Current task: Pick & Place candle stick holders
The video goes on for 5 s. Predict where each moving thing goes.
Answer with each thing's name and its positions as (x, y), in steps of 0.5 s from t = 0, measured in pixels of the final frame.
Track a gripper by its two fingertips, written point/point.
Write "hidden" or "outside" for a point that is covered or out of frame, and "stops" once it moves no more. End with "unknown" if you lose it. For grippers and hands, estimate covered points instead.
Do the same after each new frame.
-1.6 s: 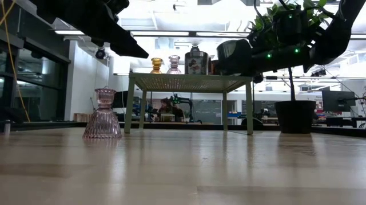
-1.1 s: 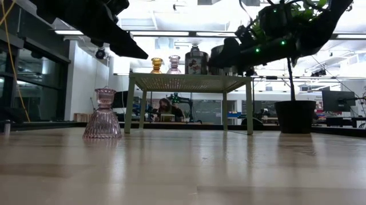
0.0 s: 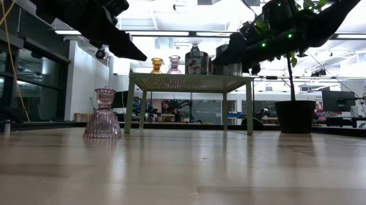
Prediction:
robot's right gripper: (212, 62)/(222, 69) (213, 53)/(222, 60) (213, 35)/(222, 44) (220, 17)/(228, 26) (231, 5)/(236, 18) (231, 5)/(232, 19) (237, 30)/(241, 39) (237, 50)/(242, 54) (239, 56)/(239, 56) (235, 62)/(235, 62) (231, 67)/(231, 67)

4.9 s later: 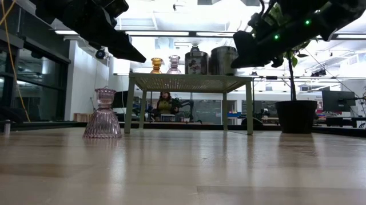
robot's left gripper: (144, 60)/(131, 50) (144, 60)/(133, 50) (121, 59)/(109, 45) (90, 88)/(82, 75) (81, 110)/(73, 103) (86, 116)/(80, 113) (96, 105)/(89, 100) (95, 106)/(86, 100) (100, 99)/(90, 93) (101, 97)/(92, 91) (104, 101)/(96, 97)
robot's right gripper: (231, 66)/(231, 66) (231, 64)/(231, 64) (231, 58)/(231, 58) stops

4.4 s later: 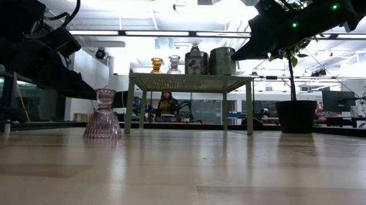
pink ribbed glass candlestick holder: (102, 114) (102, 114) (102, 114) (102, 114) (102, 114) (103, 114) (103, 114) (103, 114) (108, 107) (117, 91) (133, 69)
robot's left gripper: (101, 97)/(92, 91) (103, 101)/(95, 97) (108, 101)/(102, 97) (111, 102)/(107, 98) (111, 101)/(108, 98) (110, 101)/(108, 98) (110, 101)/(108, 98) (110, 100)/(108, 99) (112, 95)/(111, 93) (119, 78)/(118, 74) (131, 53)/(130, 48)

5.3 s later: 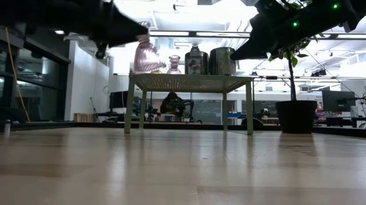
pink ribbed glass candlestick holder: (148, 50) (155, 51) (158, 58) (156, 61) stops
robot's left gripper: (144, 37)/(146, 32) (156, 30)/(162, 26) (156, 46)/(162, 43) (154, 51)/(160, 48) (152, 57)/(158, 55) (153, 59)/(160, 56) (154, 60)/(160, 57) (153, 62)/(162, 58) (147, 53)/(158, 49) (124, 57)/(133, 53) (113, 61)/(116, 52)
robot's right gripper: (230, 58)/(230, 58) (230, 58)/(230, 58) (230, 58)/(230, 58) (230, 58)/(230, 58) (230, 58)/(230, 58) (230, 58)/(230, 58) (230, 58)/(230, 58) (230, 58)/(230, 58) (232, 60)/(232, 60) (240, 62)/(240, 62) (259, 59)/(259, 59)

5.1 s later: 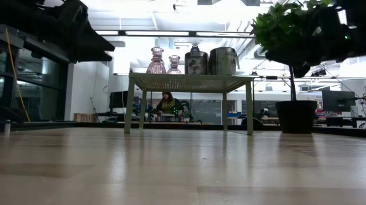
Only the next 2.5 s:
robot's left gripper: (112, 58)/(114, 49) (105, 59)/(103, 48) (98, 60)/(92, 49) (93, 57)/(78, 46) stops
robot's right gripper: (263, 56)/(263, 56) (272, 54)/(272, 54) (279, 60)/(279, 60) (283, 55)/(283, 55) stops

